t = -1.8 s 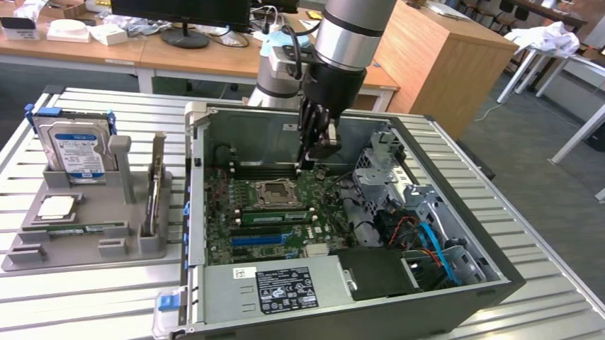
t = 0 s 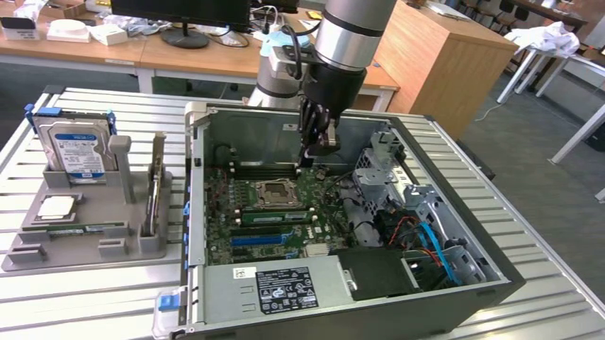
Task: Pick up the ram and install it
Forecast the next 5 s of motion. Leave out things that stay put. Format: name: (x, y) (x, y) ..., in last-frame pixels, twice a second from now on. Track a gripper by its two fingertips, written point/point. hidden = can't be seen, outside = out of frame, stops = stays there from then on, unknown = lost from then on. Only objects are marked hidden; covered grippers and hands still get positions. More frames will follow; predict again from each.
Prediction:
gripper: (303, 165)/(303, 165) (305, 165)/(305, 165) (308, 165)/(308, 165) (312, 165)/(312, 165) (315, 165)/(315, 165) (319, 165)/(319, 166) (322, 165)/(322, 166) stops

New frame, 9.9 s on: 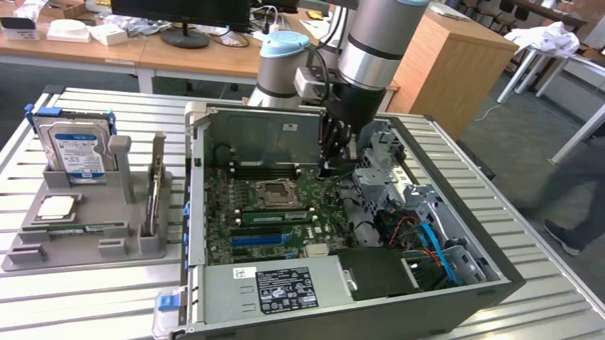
gripper: (322, 176)/(322, 176) (322, 177)/(322, 177) (321, 178)/(321, 178) (321, 180)/(321, 180) (320, 181)/(320, 181) (320, 183)/(320, 183) (319, 184)/(319, 184) (319, 185)/(319, 186) stops

